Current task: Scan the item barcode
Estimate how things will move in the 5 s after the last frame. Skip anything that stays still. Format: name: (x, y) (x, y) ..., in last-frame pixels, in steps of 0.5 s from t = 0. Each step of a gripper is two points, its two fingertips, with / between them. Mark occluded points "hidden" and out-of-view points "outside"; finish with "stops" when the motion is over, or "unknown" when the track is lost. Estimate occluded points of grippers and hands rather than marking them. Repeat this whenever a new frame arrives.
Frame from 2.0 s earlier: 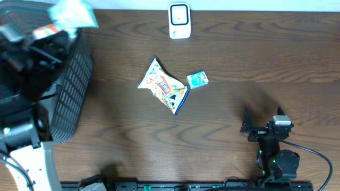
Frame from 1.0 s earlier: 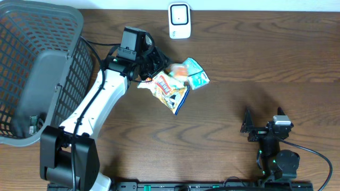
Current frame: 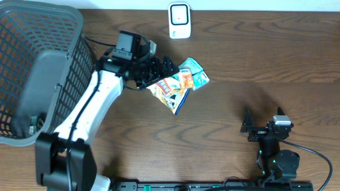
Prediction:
dark green box with round label: (36, 125) hidden (36, 125) (36, 125) (36, 125) (36, 125) (36, 125) (36, 125) hidden hidden (36, 101)
robot's left gripper: (158, 80)/(178, 70) (107, 37)/(140, 37) outside/(15, 26) outside outside/(23, 93) (7, 128)/(32, 108) (21, 126)/(45, 108) (34, 131)/(53, 118) (41, 130)/(50, 123) (43, 120)/(49, 115) (38, 104)/(42, 100)

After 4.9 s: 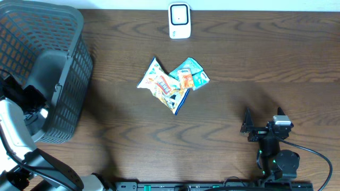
grey plastic basket: (41, 72) (41, 72) (41, 72) (41, 72) (41, 72) (41, 72) (41, 72) (41, 72) (39, 72) (32, 71) (30, 71)
dark green box with round label: (38, 113) (31, 69) (61, 35) (156, 44) (179, 58) stops
robot's left gripper: (38, 105)/(42, 102) (19, 65)/(23, 60) (54, 28)/(58, 26) (154, 41)/(158, 40) (159, 62)/(175, 58) (149, 81)/(169, 77) (120, 83)/(144, 81) (118, 83)/(143, 81) (99, 86)/(123, 81) (79, 88)/(104, 81) (102, 83)/(126, 79)

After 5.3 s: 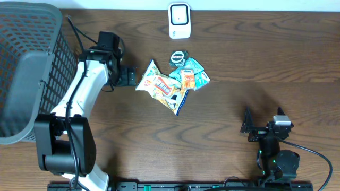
robot's left gripper: (106, 82)/(131, 81) (93, 84)/(118, 82) stops
robot's right gripper: (247, 108)/(276, 108) (247, 108)/(276, 108) (247, 108)/(276, 108) (247, 108)/(276, 108) (247, 108)/(276, 108) (243, 108)/(266, 108) (235, 112)/(243, 110) (246, 111)/(261, 101) (232, 83)/(256, 78) (184, 78)/(211, 68) (177, 82)/(201, 75)

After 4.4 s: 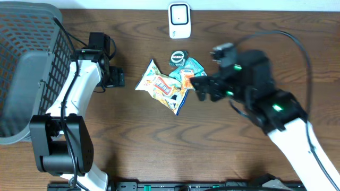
small orange tissue pack: (188, 79) hidden hidden hidden (188, 79) (188, 79) (202, 81) (208, 82) stops
small teal tissue pack: (199, 81) hidden hidden hidden (199, 81) (199, 81) (217, 85) (225, 88) (225, 88) (225, 88) hidden
robot's right gripper: (190, 80)/(216, 70) (180, 82)/(204, 73) (173, 80)/(197, 74) (173, 78)/(197, 73) (186, 65)/(204, 64) (187, 73)/(197, 73) (206, 80)/(215, 81) (212, 76)/(225, 76) (210, 82)/(216, 82) (203, 83)/(210, 83) (203, 81)/(220, 82)

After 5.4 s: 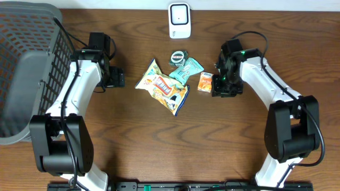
small teal tissue pack: hidden (224, 87) (224, 87) (224, 86) (221, 82) (221, 82) (221, 82) (221, 82) (221, 82) (220, 82) (218, 81)
robot's right gripper: (214, 95)/(221, 95) (227, 97)/(229, 98) (236, 93)/(236, 93) (235, 90)/(235, 90) (225, 74)/(230, 75) (217, 71)/(239, 76) (218, 76)/(236, 77) (219, 76)/(239, 76) (220, 73)/(233, 74) (223, 78)/(230, 80) (221, 81)/(226, 82)

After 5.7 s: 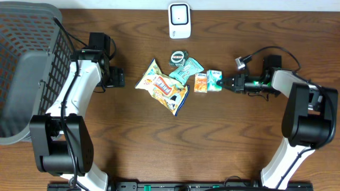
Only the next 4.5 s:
small teal tissue pack: (214, 81) (218, 86) (221, 92) (225, 98) (225, 98) (225, 98) (218, 96) (212, 90) (204, 69) (195, 65)
robot's right gripper: (218, 82)/(218, 82) (209, 78)/(209, 78) (211, 91)/(211, 91) (225, 99)/(232, 99) (225, 96)/(235, 96) (223, 98)/(232, 98) (226, 101)/(226, 101) (211, 93)/(211, 93) (205, 66)/(205, 66) (195, 66)/(195, 66)

